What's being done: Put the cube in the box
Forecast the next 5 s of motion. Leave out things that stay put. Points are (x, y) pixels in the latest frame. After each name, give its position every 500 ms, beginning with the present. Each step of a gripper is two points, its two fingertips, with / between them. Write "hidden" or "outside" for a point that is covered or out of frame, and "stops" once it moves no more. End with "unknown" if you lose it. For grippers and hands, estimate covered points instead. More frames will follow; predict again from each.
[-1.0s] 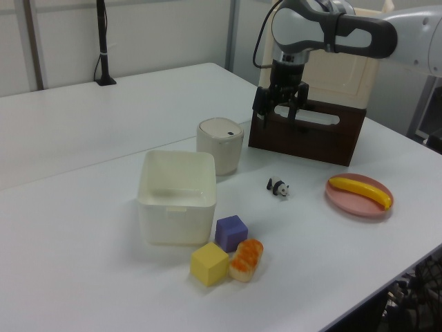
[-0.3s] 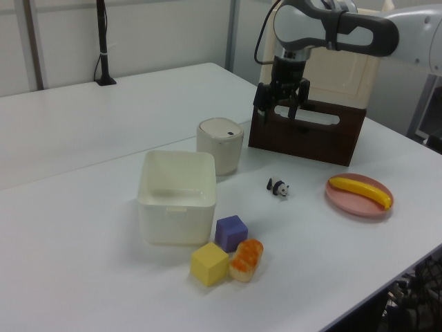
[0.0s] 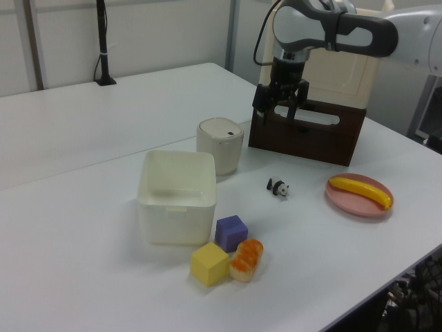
purple cube: (231, 234) (231, 234) (231, 234) (231, 234) (231, 234) (232, 236) (250, 191) (219, 168) (185, 164) (177, 181) (174, 200)
white open plastic box: (178, 197) (178, 197) (178, 197) (178, 197) (178, 197) (178, 197) (178, 197) (170, 199) (159, 201) (152, 203) (152, 203)
gripper: (289, 119)/(263, 124) (276, 137)/(251, 138) (267, 171)/(245, 173) (258, 196)/(237, 201) (245, 220)/(224, 228) (235, 230)/(221, 237) (262, 192)/(252, 195) (225, 149)/(213, 150) (191, 159)/(177, 159) (191, 163)/(166, 164) (225, 152)/(198, 153)

